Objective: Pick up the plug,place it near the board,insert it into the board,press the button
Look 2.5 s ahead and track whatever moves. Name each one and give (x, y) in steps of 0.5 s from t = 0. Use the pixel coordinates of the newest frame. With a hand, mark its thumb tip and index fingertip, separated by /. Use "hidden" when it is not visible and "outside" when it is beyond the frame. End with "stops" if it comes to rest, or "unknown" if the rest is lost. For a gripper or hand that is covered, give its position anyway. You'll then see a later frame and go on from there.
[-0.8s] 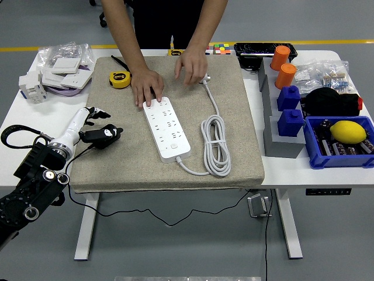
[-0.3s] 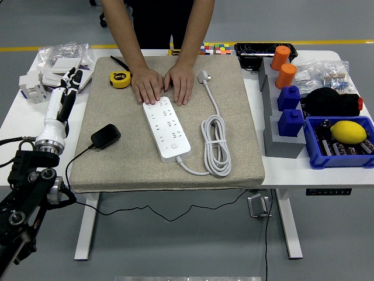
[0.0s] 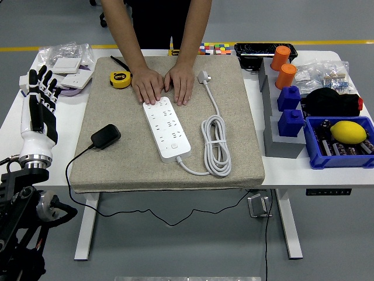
black and white robot hand: (33, 71)/(44, 67) (11, 72)/(41, 66) (18, 71)/(47, 67) (19, 72)/(48, 67) (22, 71)/(49, 67) (39, 74)/(46, 66)
human hand on the left: (162, 89)/(159, 100) (162, 88)/(158, 97) (162, 87)/(159, 97) (164, 79)/(168, 90) outside outside
human hand on the right: (167, 91)/(176, 101) (167, 91)/(175, 101) (167, 91)/(174, 101) (185, 4)/(187, 9) outside outside

